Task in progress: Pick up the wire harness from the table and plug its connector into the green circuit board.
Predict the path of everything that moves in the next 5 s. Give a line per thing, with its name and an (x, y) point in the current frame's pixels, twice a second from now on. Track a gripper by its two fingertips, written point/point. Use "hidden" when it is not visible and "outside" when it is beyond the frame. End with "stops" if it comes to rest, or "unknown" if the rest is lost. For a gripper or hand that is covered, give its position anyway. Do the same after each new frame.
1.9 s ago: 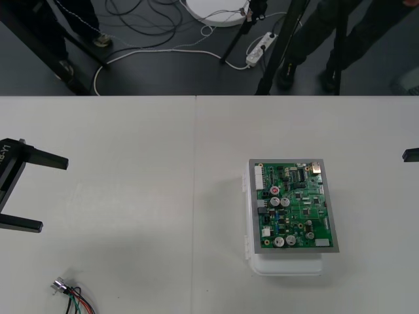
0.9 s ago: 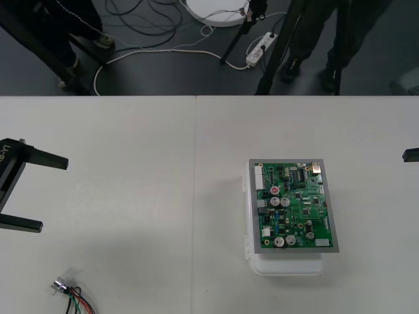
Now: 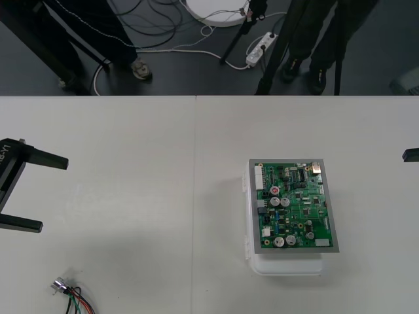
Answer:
robot's left gripper: (37, 226)/(62, 171) (37, 226)/(62, 171) (39, 236)/(64, 181) (38, 239)/(62, 186) (18, 275)/(52, 220) (14, 295)/(50, 242) (21, 293)/(50, 244) (18, 280)/(46, 237) (17, 275)/(51, 243) (25, 300)/(56, 265) (38, 310)/(65, 274)
robot's right gripper: outside/(404, 157) outside/(404, 157) outside/(404, 158) (417, 229)/(396, 167) outside/(408, 151) outside/(409, 169) (391, 247)/(381, 191) (393, 256)/(377, 195) (391, 251)/(378, 191) (388, 247)/(375, 188) (388, 245)/(376, 187)

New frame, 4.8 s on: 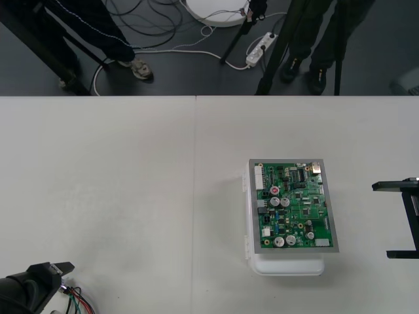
wire harness: (77, 306) (77, 306) (77, 306) (77, 306) (77, 306) (84, 302) (93, 299) (106, 285) (124, 257) (142, 230) (164, 201)
robot's left gripper: (34, 308)/(63, 272) (45, 305)/(68, 271) (50, 301)/(71, 268) (51, 301)/(74, 270) (54, 290)/(64, 276) (55, 288)/(63, 278) (62, 277)/(69, 266) (83, 266)/(88, 253) (96, 239)/(99, 225) (116, 212)/(117, 198) (136, 189)/(132, 176)
robot's right gripper: (388, 246)/(376, 187) (388, 244)/(376, 186) (388, 243)/(377, 185) (389, 242)/(378, 184) (389, 241)/(378, 183) (389, 240)/(379, 183) stops

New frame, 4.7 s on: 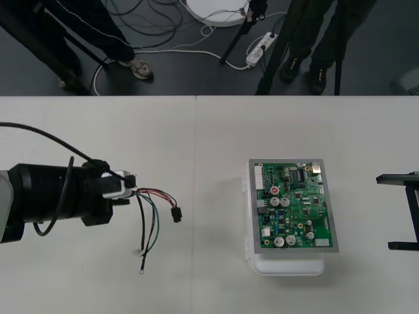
wire harness: (149, 218) (173, 189) (197, 159) (221, 130) (237, 132) (246, 131) (252, 129) (257, 127) (257, 125) (259, 122) (263, 115)
robot's left gripper: (123, 203)/(122, 188) (143, 179)/(139, 166) (161, 149)/(153, 137) (188, 138)/(180, 126) (202, 141)/(194, 128) (212, 134)/(205, 120) (219, 130)/(210, 117) (219, 130)/(210, 117) (219, 129)/(210, 117) (220, 124)/(211, 112) (226, 117)/(216, 105)
robot's right gripper: (390, 237)/(380, 180) (390, 237)/(380, 179) (390, 236)/(380, 179) (391, 231)/(382, 174) (388, 227)/(381, 171) (392, 222)/(379, 165) (391, 194)/(375, 143) (370, 167)/(363, 126) (340, 124)/(350, 102) (329, 99)/(353, 97) (305, 90)/(331, 90)

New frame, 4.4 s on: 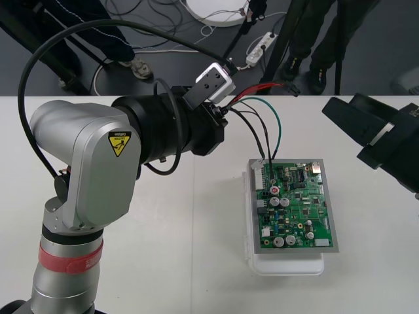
wire harness: (258, 123) (263, 116) (267, 110) (272, 103) (272, 102) (273, 101) (282, 97) (282, 97) (276, 99) (276, 110) (278, 124)
robot's left gripper: (220, 126)/(210, 113) (223, 118)/(213, 106) (233, 114)/(222, 102) (235, 114)/(224, 102) (235, 113)/(224, 102) (235, 113)/(224, 101) (237, 115)/(223, 100) (246, 122)/(215, 88) (248, 124)/(218, 90) (253, 143)/(228, 105) (245, 152)/(225, 112)
robot's right gripper: (330, 100)/(352, 96) (312, 94)/(338, 93) (300, 74)/(324, 77) (295, 63)/(320, 68) (297, 59)/(317, 64) (306, 62)/(308, 62) (306, 61)/(309, 62) (306, 60)/(309, 60) (304, 58)/(307, 58) (300, 71)/(302, 69) (310, 90)/(312, 86)

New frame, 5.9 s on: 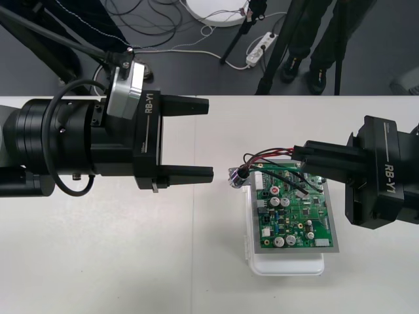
wire harness: (274, 170) (266, 172) (261, 169) (240, 177) (243, 177) (246, 177) (249, 177) (249, 178) stops
robot's left gripper: (208, 176)/(206, 115) (220, 191)/(220, 126) (234, 191)/(235, 123) (252, 205)/(256, 133) (254, 205)/(258, 133) (255, 205)/(259, 132) (256, 204)/(260, 131) (256, 194)/(259, 139) (258, 166)/(258, 164) stops
robot's right gripper: (303, 156)/(304, 149) (295, 156)/(296, 149) (288, 155)/(289, 148) (265, 162)/(266, 155) (269, 159)/(270, 151) (276, 158)/(277, 151) (277, 164)/(278, 156) (276, 166)/(277, 158) (277, 163)/(278, 155) (277, 166)/(279, 152) (273, 189)/(284, 118)

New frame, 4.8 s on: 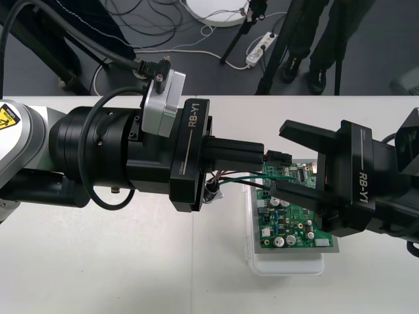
wire harness: (246, 179) (246, 179) (234, 178) (221, 178) (209, 187) (199, 199) (195, 208) (201, 217) (209, 220) (218, 217) (221, 214)
robot's left gripper: (258, 166)/(258, 164) (258, 166)/(258, 163) (251, 160)/(251, 158) (228, 161)/(228, 159) (208, 178)/(208, 176) (194, 190)/(195, 188) (191, 204)/(191, 202) (198, 215)/(199, 214) (207, 222)/(207, 220) (222, 219)/(222, 217) (227, 214)/(227, 213)
robot's right gripper: (274, 179)/(282, 128) (273, 188)/(284, 118) (280, 192)/(287, 125) (308, 218)/(302, 155) (345, 233)/(336, 176) (370, 243)/(359, 190) (371, 236)/(361, 187) (366, 238)/(356, 192) (359, 229)/(349, 186) (350, 215)/(343, 173) (341, 214)/(336, 173)

